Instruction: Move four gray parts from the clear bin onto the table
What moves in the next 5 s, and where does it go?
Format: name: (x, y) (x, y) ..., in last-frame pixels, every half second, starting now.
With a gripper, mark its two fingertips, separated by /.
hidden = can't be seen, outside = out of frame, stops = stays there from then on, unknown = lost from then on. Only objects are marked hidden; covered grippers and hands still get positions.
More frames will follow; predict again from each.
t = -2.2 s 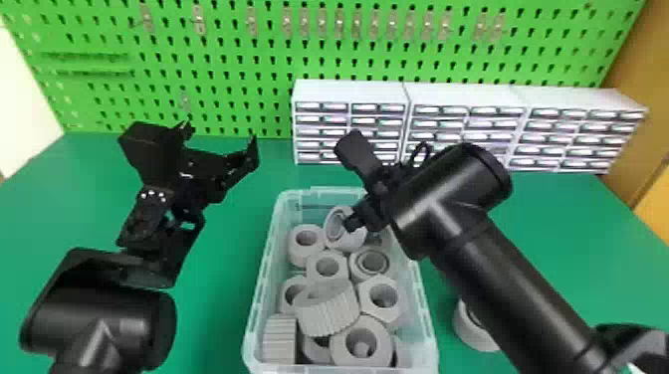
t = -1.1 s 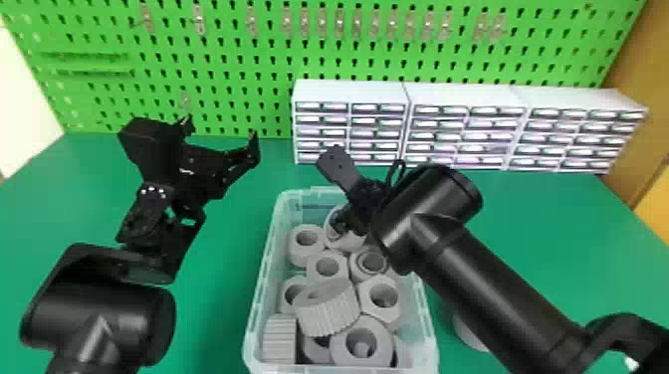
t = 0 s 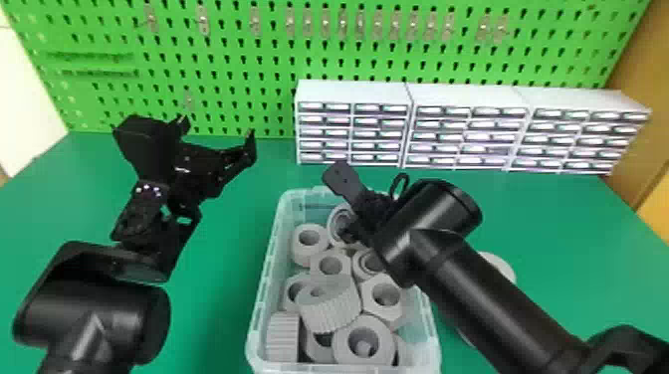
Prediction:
robot's right gripper: (349, 226)/(370, 206) (358, 221)/(379, 200) (360, 223)/(381, 201) (338, 217)/(358, 194) (334, 219)/(354, 196) (339, 228)/(358, 205) (348, 225)/(367, 203) (350, 222)/(370, 200) (344, 224)/(362, 201) (342, 226)/(361, 204) (353, 227)/(372, 204)

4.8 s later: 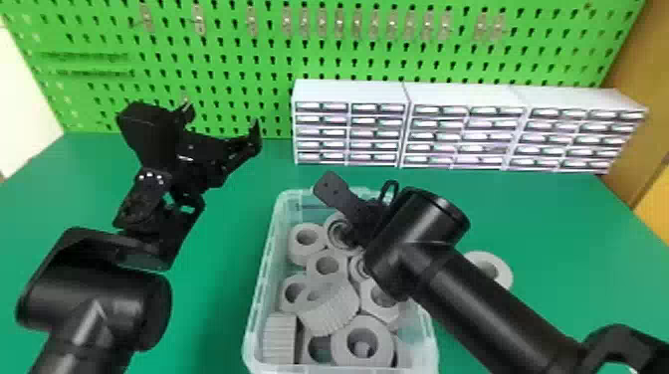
gray ring bearing: (346, 233) (354, 230) (353, 232) (351, 216) (380, 194) (464, 187) (511, 221) (573, 268) (582, 299) (551, 305) (532, 304)
robot's left gripper: (200, 106)/(260, 120) (200, 106)/(259, 120) (202, 109)/(261, 123) (201, 113)/(259, 128) (201, 124)/(259, 138) (198, 130)/(256, 143) (200, 132)/(257, 144) (200, 133)/(258, 145) (205, 132)/(263, 144) (208, 135)/(265, 147) (211, 136)/(267, 149)
robot's right gripper: (347, 228)/(366, 205) (358, 227)/(375, 206) (357, 217)/(363, 208) (353, 202)/(360, 193) (393, 178)/(403, 171) (481, 176)/(494, 171) (529, 213)/(544, 210) (590, 267)/(608, 268) (601, 308)/(619, 310) (558, 300)/(573, 302) (540, 302)/(554, 304)

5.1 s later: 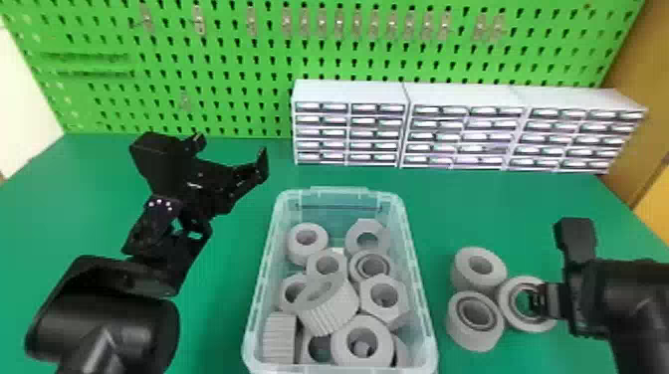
gray ring bearing: (528, 304) (535, 302) (557, 301) (575, 307) hidden hidden (640, 338) stops
robot's right gripper: (538, 303)/(551, 305) (541, 300)/(563, 301) (540, 299)/(575, 300) (533, 296)/(567, 296) (519, 280)/(554, 279) (492, 244)/(527, 239) (450, 215)/(483, 207) (401, 206)/(432, 193) (367, 222)/(395, 204) (371, 235)/(398, 216) (371, 236)/(399, 218)

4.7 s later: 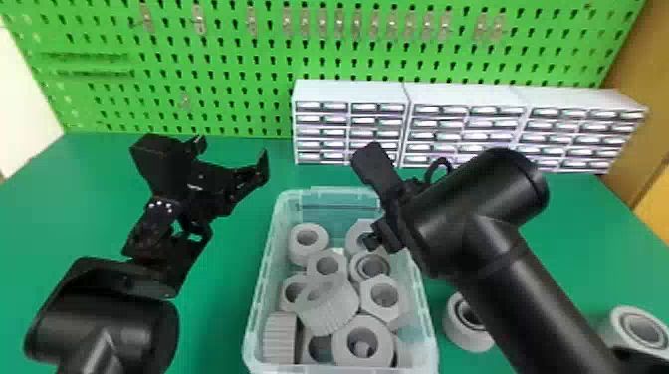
robot's left gripper: (212, 138)/(268, 151) (212, 138)/(268, 152) (212, 138)/(268, 151) (214, 138)/(270, 151) (216, 138)/(272, 152) (218, 138)/(274, 151) (218, 136)/(274, 149) (219, 132)/(275, 146) (218, 122)/(274, 137) (221, 115)/(277, 131) (223, 117)/(279, 133)
robot's right gripper: (371, 235)/(398, 217) (371, 237)/(399, 219) (370, 227)/(396, 206) (354, 234)/(377, 212) (357, 234)/(378, 212) (365, 235)/(384, 213) (373, 238)/(392, 216) (375, 232)/(394, 211) (365, 231)/(383, 209) (364, 238)/(381, 214) (375, 248)/(391, 224)

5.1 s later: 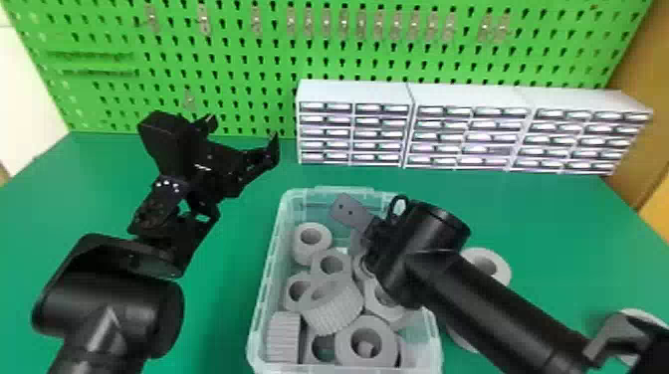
gray flanged hex nut: (370, 240) (372, 239) (372, 238) (369, 240) (368, 240) (368, 240) (368, 240) (368, 235) (362, 227) (349, 206) (359, 170)
robot's right gripper: (377, 245)/(393, 221) (384, 226)/(399, 202) (383, 227)/(398, 203) (373, 232)/(387, 207) (378, 224)/(393, 199) (371, 230)/(385, 206) (373, 231)/(387, 207) (377, 223)/(383, 213) (371, 221)/(376, 212) (352, 185)/(358, 176) (365, 150)/(374, 141)

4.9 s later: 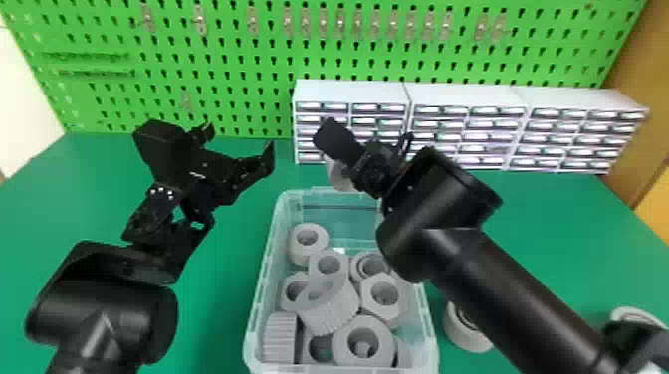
gray flanged hex nut: (346, 170) (410, 171) (472, 212) (541, 253) (552, 299) (551, 318) (551, 323) (554, 317) (559, 311) stops
robot's left gripper: (220, 126)/(275, 142) (211, 132)/(266, 148) (213, 135)/(268, 150) (216, 138)/(271, 153) (219, 138)/(274, 154) (223, 140)/(277, 156) (224, 141)/(278, 157) (226, 141)/(280, 157) (226, 141)/(280, 157) (223, 141)/(277, 157) (215, 140)/(269, 154)
robot's right gripper: (358, 153)/(365, 144) (420, 155)/(430, 148) (493, 202)/(507, 197) (565, 256)/(582, 254) (575, 300)/(591, 301) (567, 322)/(583, 324) (567, 322)/(583, 323) (561, 320)/(590, 321) (555, 320)/(587, 319) (527, 281)/(564, 279) (527, 206)/(566, 206)

